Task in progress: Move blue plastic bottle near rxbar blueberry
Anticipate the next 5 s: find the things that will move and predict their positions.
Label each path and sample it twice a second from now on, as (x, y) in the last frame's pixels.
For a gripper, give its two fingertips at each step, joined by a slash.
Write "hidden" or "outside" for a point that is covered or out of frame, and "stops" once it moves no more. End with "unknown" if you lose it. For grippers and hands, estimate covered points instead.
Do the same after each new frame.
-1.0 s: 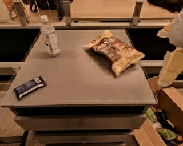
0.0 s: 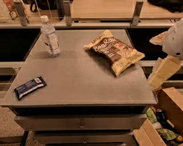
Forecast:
clear plastic water bottle: (50, 38) (50, 38) (50, 38) (50, 38) (50, 38) (50, 38) (50, 38) (50, 38) (50, 38) (47, 38) (45, 39)
robot gripper: (149, 87)/(150, 41) (122, 86)/(131, 44) (97, 74)/(113, 35) (86, 68)/(105, 30) (76, 61)/(96, 25) (68, 60)/(87, 28) (61, 56)/(78, 27) (52, 52)/(68, 25) (43, 48)/(57, 23) (37, 44)/(49, 26) (35, 42)/(45, 29)

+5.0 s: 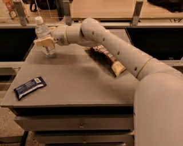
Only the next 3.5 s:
clear plastic water bottle: (45, 39) (44, 37) (41, 37) (34, 42) (28, 48) (28, 51) (26, 53) (24, 55)
robot gripper: (35, 42)/(45, 29) (34, 40)/(44, 28) (29, 40)/(41, 26) (22, 47)/(33, 32) (15, 52)/(27, 36) (16, 56)/(27, 40) (14, 59)/(25, 41) (17, 67)/(25, 38)

